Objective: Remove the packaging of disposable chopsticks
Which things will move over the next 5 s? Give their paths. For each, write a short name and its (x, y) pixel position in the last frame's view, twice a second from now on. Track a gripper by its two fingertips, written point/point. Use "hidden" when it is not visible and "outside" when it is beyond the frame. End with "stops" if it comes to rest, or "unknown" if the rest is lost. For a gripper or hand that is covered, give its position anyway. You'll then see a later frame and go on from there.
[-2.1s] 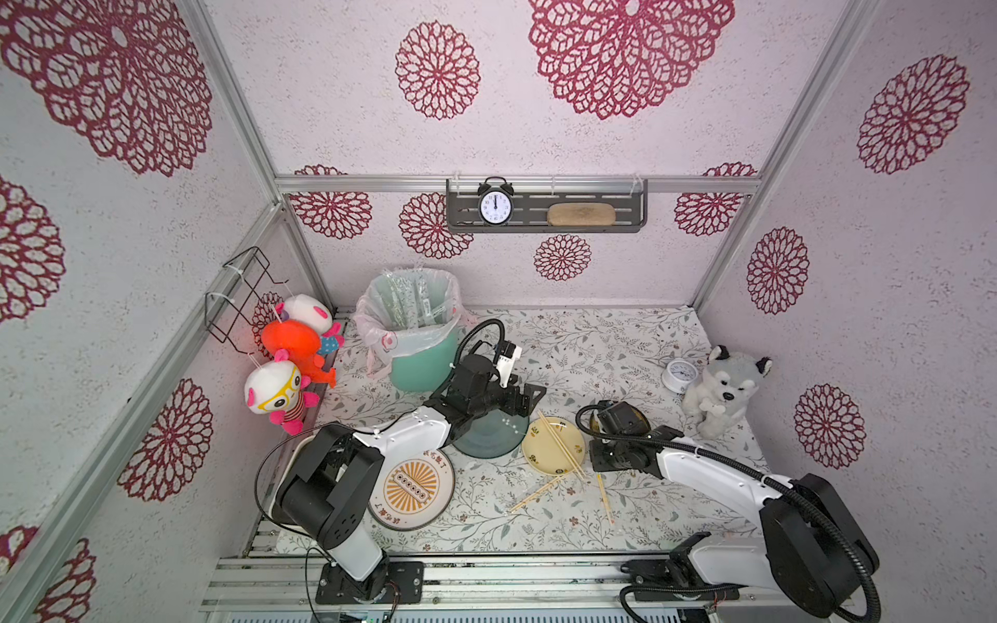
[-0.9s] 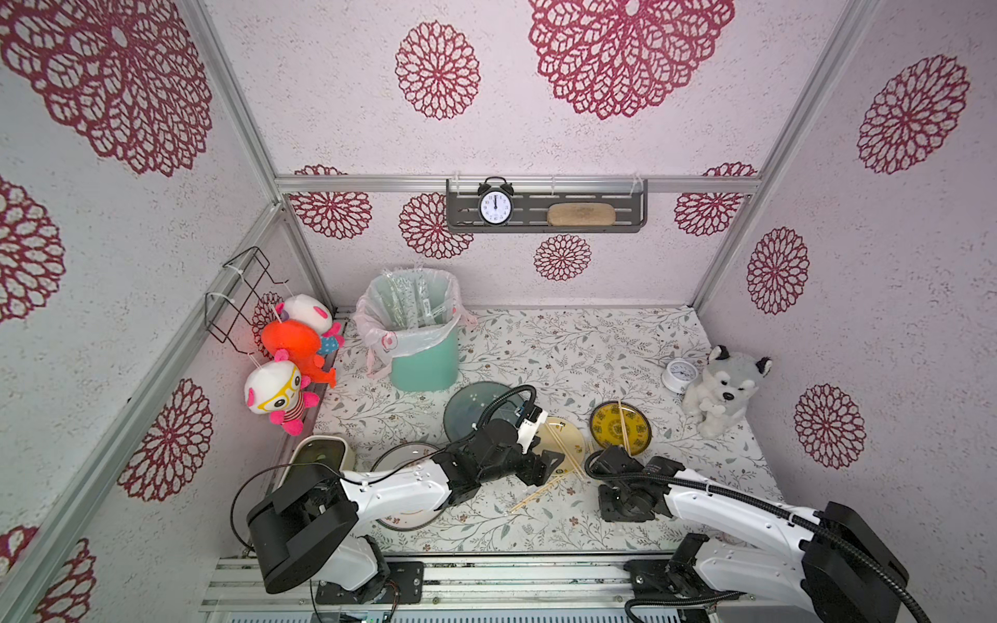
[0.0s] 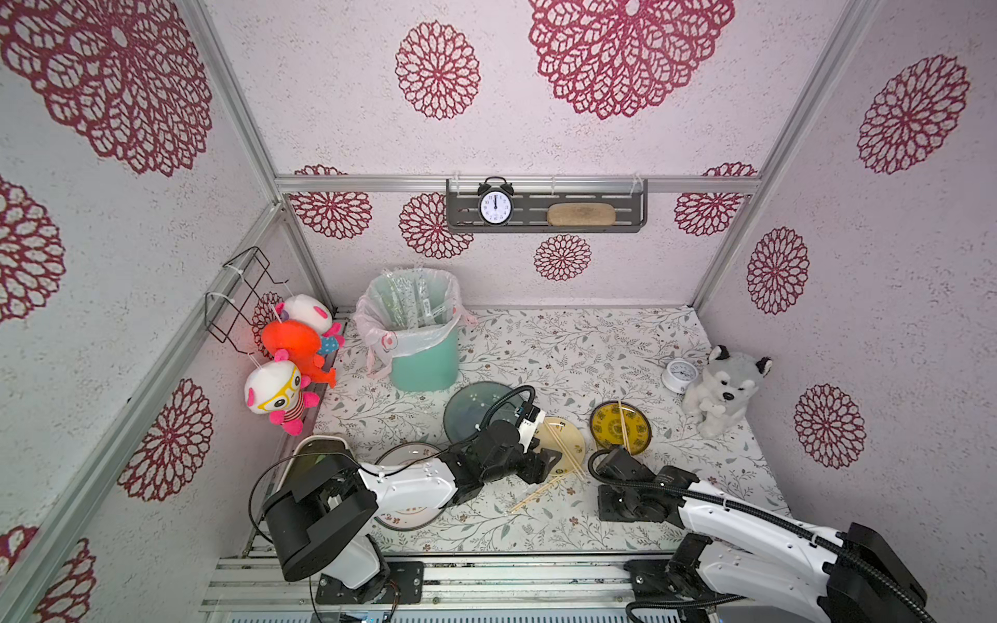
robot's left gripper: (539, 442)/(560, 455) (564, 466)/(580, 478) (573, 500)/(600, 513) (586, 501)/(614, 505) (595, 503)/(620, 507) (587, 506)/(614, 514) (578, 505)/(595, 513) (575, 505)/(605, 517) (586, 505)/(611, 517) (585, 513)/(597, 519) (572, 513)/(585, 521)
robot's right gripper: (606, 508)/(607, 508) (601, 505)/(602, 505) (604, 507)/(605, 507) (606, 514)/(607, 514) (616, 508)/(617, 508) (617, 475)/(627, 476) (631, 469)/(659, 472) (631, 462)/(669, 466) (655, 425)/(696, 433) (649, 421)/(693, 429) (644, 421)/(687, 428)

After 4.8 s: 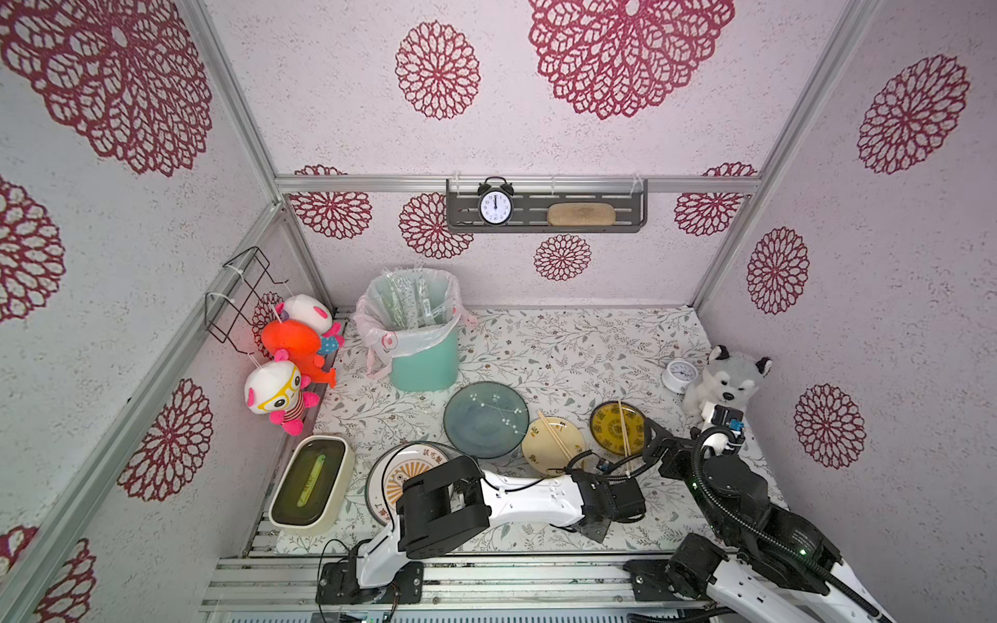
robot's left gripper: (576, 516)/(587, 523) (571, 505)/(587, 515) (585, 500)/(607, 513) (584, 509)/(596, 516) (584, 510)/(587, 512) (569, 504)/(570, 504) (579, 517)/(580, 517) (581, 512)/(582, 513) (585, 509)/(586, 510) (583, 511)/(584, 511) (591, 493)/(592, 493)
robot's right gripper: (643, 421)/(687, 428) (643, 421)/(686, 429) (646, 419)/(689, 427) (648, 420)/(690, 428) (648, 422)/(688, 429) (646, 424)/(686, 430) (638, 424)/(678, 430) (616, 443)/(653, 448) (593, 472)/(627, 477) (588, 480)/(619, 489) (594, 461)/(619, 467)

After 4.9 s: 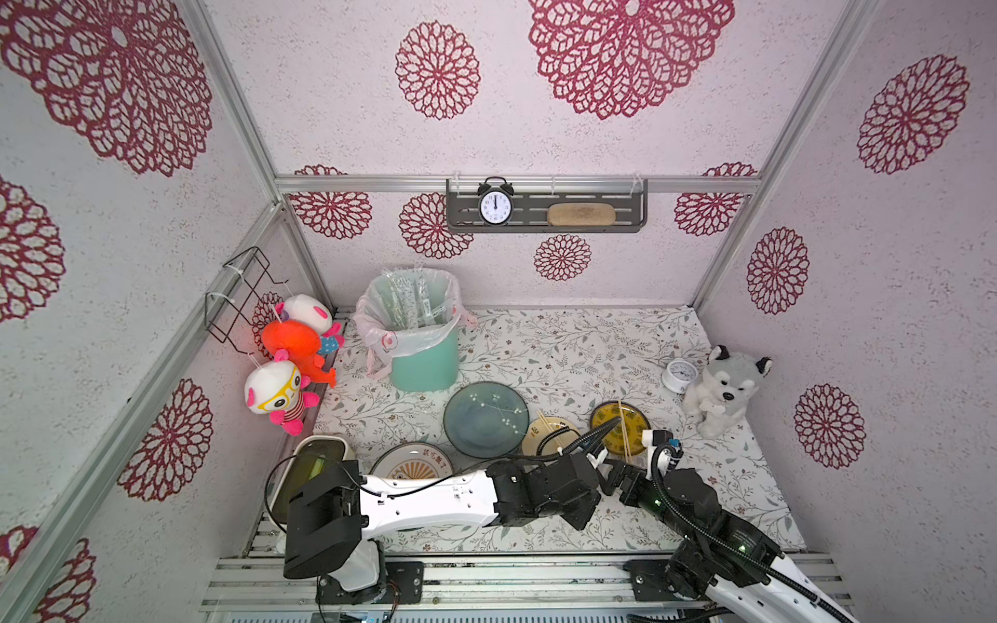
pair of wooden chopsticks: hidden (575, 506) hidden hidden hidden hidden (596, 473) (569, 409) (553, 382) (550, 376) (548, 385)
clear plastic chopstick wrapper: hidden (575, 506) hidden hidden hidden hidden (596, 473) (569, 409) (553, 382) (550, 376) (548, 385)
robot's left gripper: (591, 494)/(592, 495) (584, 470)/(585, 471) (556, 504)/(579, 521) (560, 515)/(582, 533) (565, 524)/(567, 525) (564, 508)/(566, 509) (570, 503)/(571, 504) (558, 430)/(559, 431) (550, 409)/(551, 410) (550, 408)/(551, 409) (528, 383)/(549, 402)
robot's right gripper: (589, 461)/(615, 468) (592, 456)/(616, 461) (605, 449)/(634, 454) (622, 451)/(653, 458) (628, 450)/(658, 457) (626, 446)/(656, 453) (620, 441)/(648, 445) (570, 446)/(586, 427) (537, 430)/(542, 415) (539, 420)/(541, 416) (540, 423)/(540, 421)

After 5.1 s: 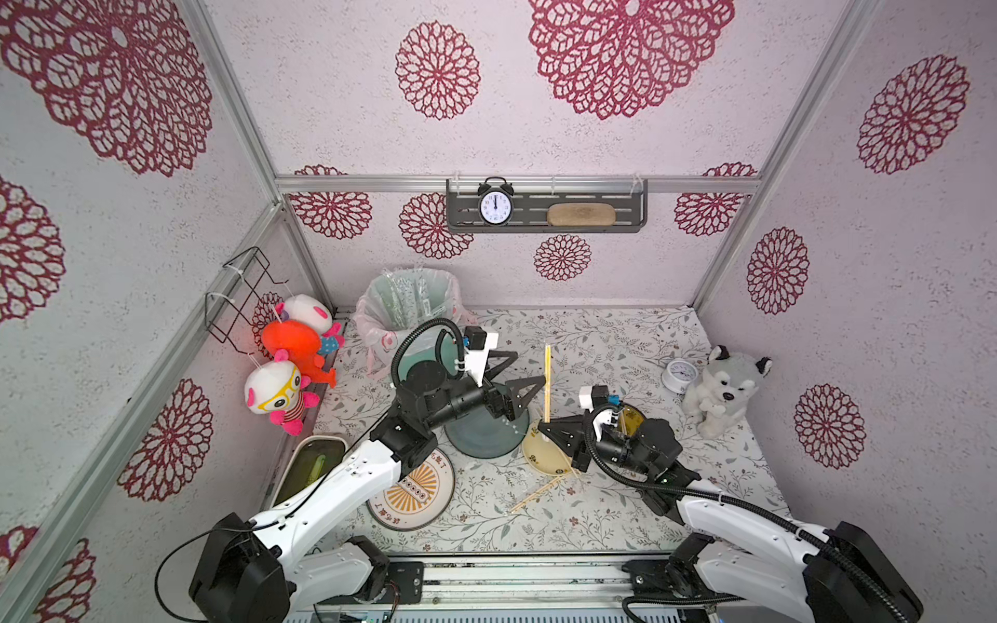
pair of wooden chopsticks: (547, 388) (541, 396) (538, 403) (537, 412) (539, 414) (542, 406) (549, 392) (552, 384) (551, 384) (540, 400) (526, 418)
clear plastic chopstick wrapper: (547, 388) (541, 396) (538, 403) (537, 413) (540, 417) (543, 414) (549, 401) (551, 393) (550, 394) (538, 409) (524, 427)
robot's left gripper: (519, 356)/(545, 381) (547, 354)/(551, 360) (549, 368)/(550, 370) (547, 382)/(547, 383) (549, 386)/(550, 389) (560, 411)/(563, 415) (542, 407)/(548, 421) (546, 392)/(555, 424) (564, 386)/(568, 398) (550, 408)/(551, 409) (543, 433)/(543, 435)
robot's right gripper: (539, 425)/(539, 424) (534, 432)/(535, 430) (533, 434)/(534, 433) (533, 445)/(534, 443) (536, 449)/(536, 448) (538, 435)/(538, 433) (538, 428)/(539, 426) (542, 418)/(542, 417) (536, 421)/(537, 420) (541, 432)/(547, 408) (530, 412)/(536, 383)

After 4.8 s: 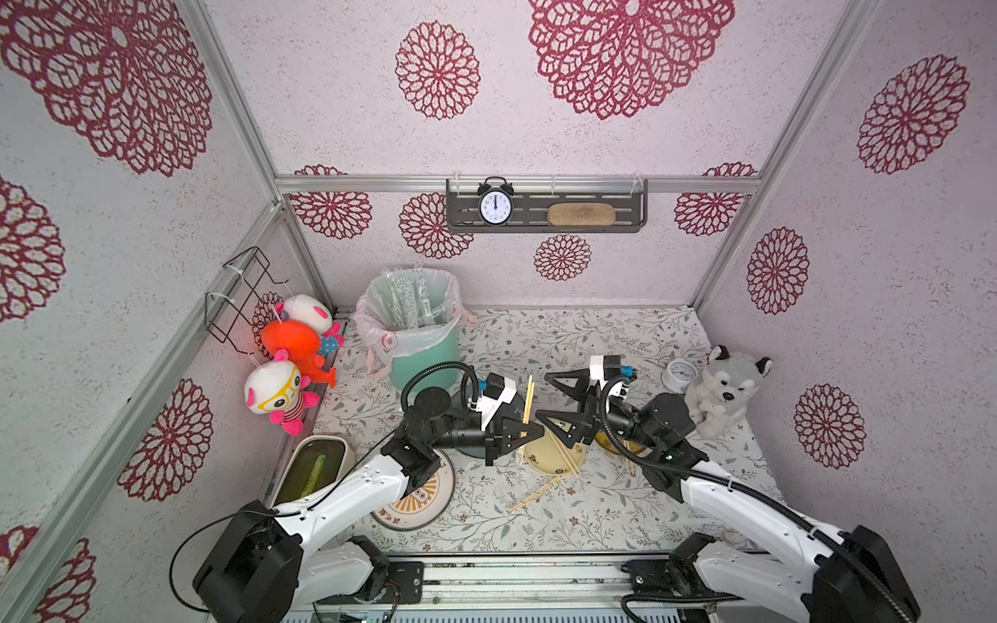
pair of wooden chopsticks: (525, 417) (528, 419) (528, 419) (529, 416) (534, 413) (539, 408) (545, 398) (553, 382) (556, 344) (505, 423) (503, 431)
clear plastic chopstick wrapper: (523, 427) (527, 428) (527, 428) (527, 427) (530, 425) (534, 422) (533, 428) (520, 434) (465, 398) (410, 334) (421, 330)
robot's left gripper: (543, 431)/(543, 433) (543, 435)/(543, 437) (543, 433)/(544, 435) (545, 431)/(545, 433) (538, 430)/(543, 442) (541, 442)/(542, 444) (532, 457)/(533, 458) (518, 463)/(519, 464) (483, 415)/(484, 416) (442, 372)/(443, 372) (451, 375)/(452, 375)
robot's right gripper: (537, 412)/(545, 377) (526, 407)/(527, 398) (525, 404)/(525, 402) (525, 405)/(525, 403) (529, 402)/(529, 400) (535, 397)/(535, 396) (547, 376)/(547, 375) (562, 356)/(563, 354) (542, 324)/(543, 324) (489, 407)/(490, 407) (487, 416)/(488, 415)

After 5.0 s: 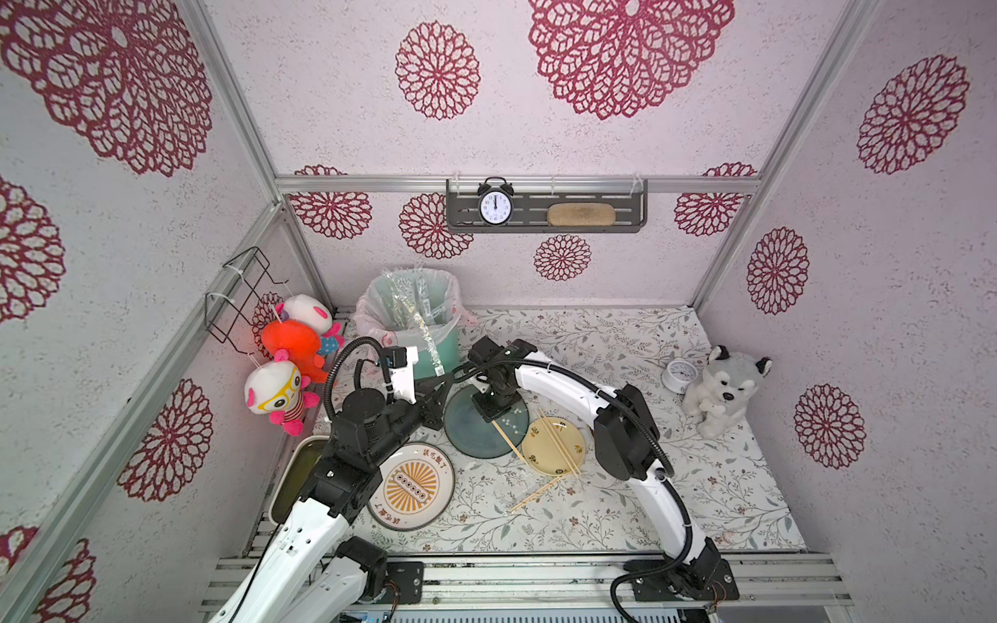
clear plastic chopstick wrapper: (422, 330) (426, 333) (425, 332) (416, 321) (394, 262) (402, 296) stops
robot's left gripper: (452, 375)/(452, 376) (455, 377)/(456, 377) (453, 377)/(454, 377) (437, 364)/(438, 364) (407, 313)/(408, 313) (383, 318)/(407, 313) (368, 322)/(413, 316) (463, 414)/(486, 419) (510, 485)/(528, 495) (538, 504)/(558, 520) (576, 509)/(596, 525)
robot's right gripper: (487, 416)/(488, 415) (488, 416)/(489, 416) (489, 417)/(493, 415) (488, 414)/(494, 410) (501, 388)/(508, 384) (510, 394)/(517, 389) (511, 402)/(529, 390) (536, 474)/(566, 454) (568, 466)/(600, 456) (568, 466)/(599, 457) (581, 464)/(614, 461)

